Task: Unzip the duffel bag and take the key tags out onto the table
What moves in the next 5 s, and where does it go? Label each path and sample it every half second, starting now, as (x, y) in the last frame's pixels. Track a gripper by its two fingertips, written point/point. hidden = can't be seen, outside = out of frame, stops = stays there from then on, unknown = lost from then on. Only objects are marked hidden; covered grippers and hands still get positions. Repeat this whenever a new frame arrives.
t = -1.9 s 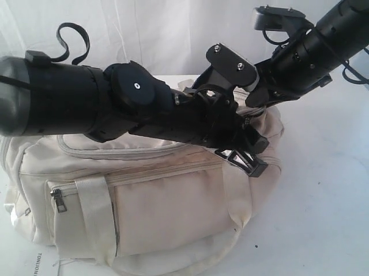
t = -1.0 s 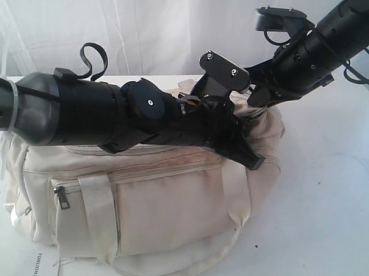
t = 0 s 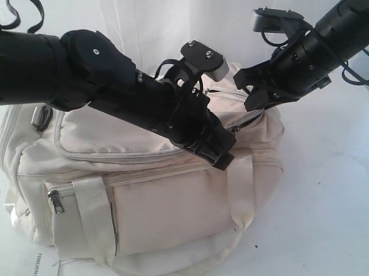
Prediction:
robot's left gripper: (232, 140)/(235, 143) (193, 157)/(196, 160) (143, 164)/(146, 167) (81, 157)/(85, 160) (24, 145)/(29, 149) (20, 148)/(24, 153) (31, 152)/(35, 156) (37, 150)/(41, 154) (32, 156)/(35, 160) (26, 152)/(29, 155) (36, 143)/(39, 145)
robot's right gripper: (247, 108)/(251, 108) (248, 108)/(251, 108) (249, 109)/(252, 109) (249, 110)/(252, 109) (249, 111)/(252, 111) (217, 93)/(241, 85) (143, 149)/(152, 114) (88, 165)/(103, 118) (77, 166)/(87, 143) (84, 162)/(86, 159) (105, 176)/(107, 173)

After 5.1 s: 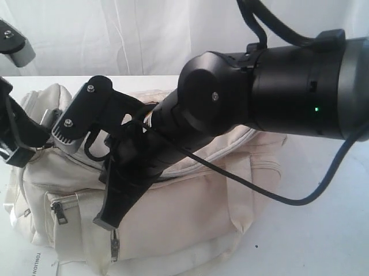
robot's left gripper: (40, 136)/(43, 138) (50, 90)/(53, 92) (55, 75)/(57, 76) (69, 62)/(72, 63) (51, 106)/(53, 108) (62, 110)/(81, 127) (68, 120)/(81, 132) (74, 75)/(76, 76) (88, 69)/(91, 71) (96, 93)/(112, 103) (95, 106)/(109, 118)
robot's right gripper: (109, 182)/(110, 178) (112, 187)/(114, 183) (114, 189)/(115, 186) (118, 196)/(119, 193) stops

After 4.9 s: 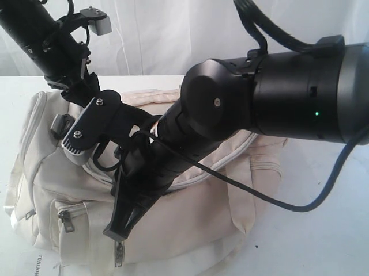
robot's left gripper: (97, 104)/(111, 115) (95, 108)/(104, 117) (97, 110)/(99, 112) (97, 88)/(99, 90) (85, 87)/(88, 88) (54, 53)/(74, 63) (124, 112)/(128, 135) (101, 162)/(90, 200) (116, 140)/(110, 176) (117, 144)/(112, 176) (116, 155)/(116, 160)
robot's right gripper: (118, 198)/(120, 195) (118, 198)/(120, 195) (118, 198)/(120, 195) (118, 196)/(119, 193) (117, 194)/(119, 191) (116, 213)/(128, 191) (210, 149)/(237, 104) (207, 150)/(234, 105) (201, 143)/(228, 99) stops

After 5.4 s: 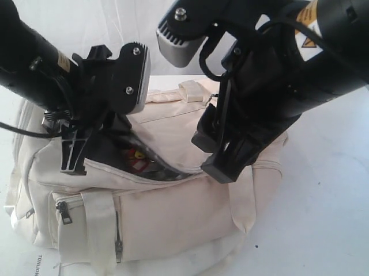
beige duffel bag: (145, 172) (145, 164) (144, 156) (145, 163) (145, 169) stops
ring of colourful key tags: (157, 149) (158, 148) (159, 148) (159, 148) (159, 148) (159, 148) (159, 148) (159, 148) (161, 148) (171, 137) (194, 111)
robot's left gripper: (127, 128)/(127, 133) (105, 45)/(107, 49) (64, 35)/(69, 41) (51, 51)/(73, 70) (4, 69)/(12, 72) outside outside outside outside outside outside
robot's right gripper: (200, 143)/(228, 99) (200, 143)/(228, 99) (198, 154)/(224, 110) (201, 158)/(228, 114) (181, 137)/(210, 95) (172, 110)/(195, 88) (163, 113)/(166, 111) (160, 135)/(183, 116) (167, 144)/(183, 132) (182, 139)/(189, 133) (182, 85)/(191, 79)

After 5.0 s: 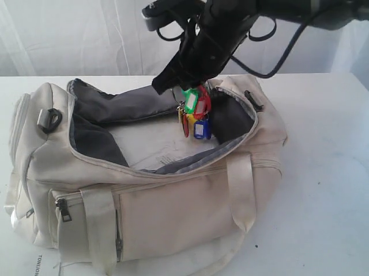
ring of colourful key tags: (194, 111) (217, 111) (287, 151) (324, 183) (310, 200) (295, 218) (292, 221) stops
robot's right gripper: (182, 85)/(191, 79) (217, 66)/(228, 59) (308, 91)/(322, 82) outside (288, 188)/(300, 183) (278, 185)/(323, 171) outside outside stops

